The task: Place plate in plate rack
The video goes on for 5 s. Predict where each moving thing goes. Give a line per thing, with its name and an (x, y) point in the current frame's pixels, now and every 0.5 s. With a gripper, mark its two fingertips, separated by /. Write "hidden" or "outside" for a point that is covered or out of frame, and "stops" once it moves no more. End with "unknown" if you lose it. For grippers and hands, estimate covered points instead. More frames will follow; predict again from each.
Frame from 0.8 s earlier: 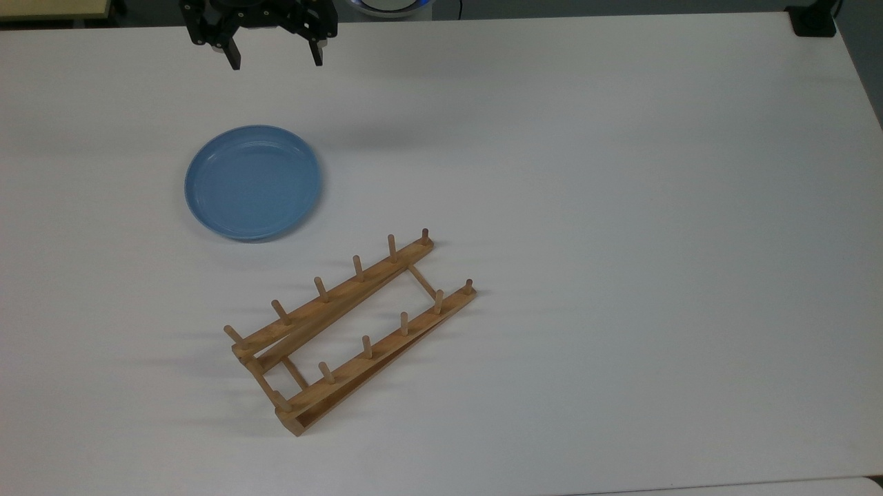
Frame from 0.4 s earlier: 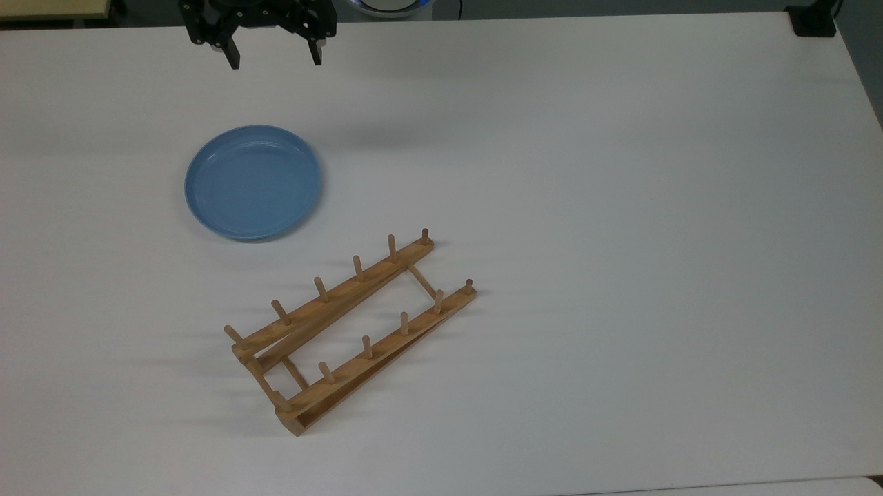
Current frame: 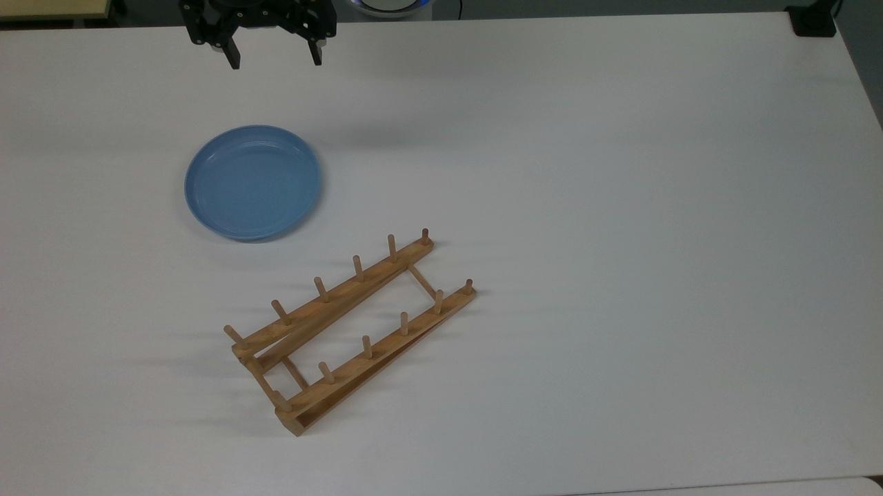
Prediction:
blue plate: (252, 183) (252, 183) (252, 183) (252, 183) (252, 183) (249, 184) (247, 186) (232, 197) (189, 215) (152, 231) (166, 219)
gripper: (240, 64)/(315, 60) (229, 68)/(303, 58) (172, 134)/(238, 120) (153, 183)/(208, 172) (169, 202)/(202, 195) (181, 201)/(190, 199) (183, 201)/(186, 201) (171, 203)/(174, 202) (100, 220)/(104, 220) (49, 211)/(54, 211) (52, 181)/(58, 182)

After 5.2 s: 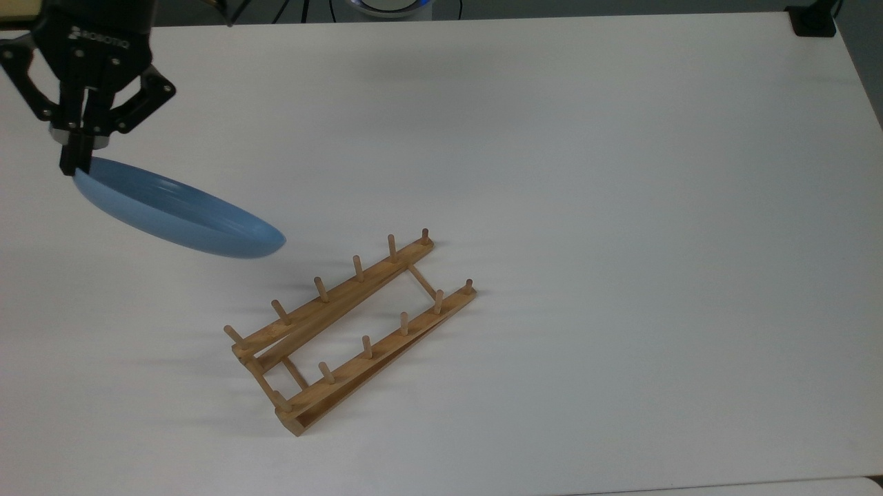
blue plate: (178, 207) (238, 230) (245, 255) (262, 267) (280, 282) (306, 300) (315, 321) stops
gripper: (67, 172)/(72, 173) (149, 188)/(154, 189) (169, 215)/(173, 216) (213, 224)/(217, 226) (227, 244)/(230, 246) (270, 267)/(273, 268) (268, 267)/(295, 277) (298, 253)/(358, 285) (396, 249)/(469, 277) (353, 148)/(428, 160) (300, 68)/(375, 77)

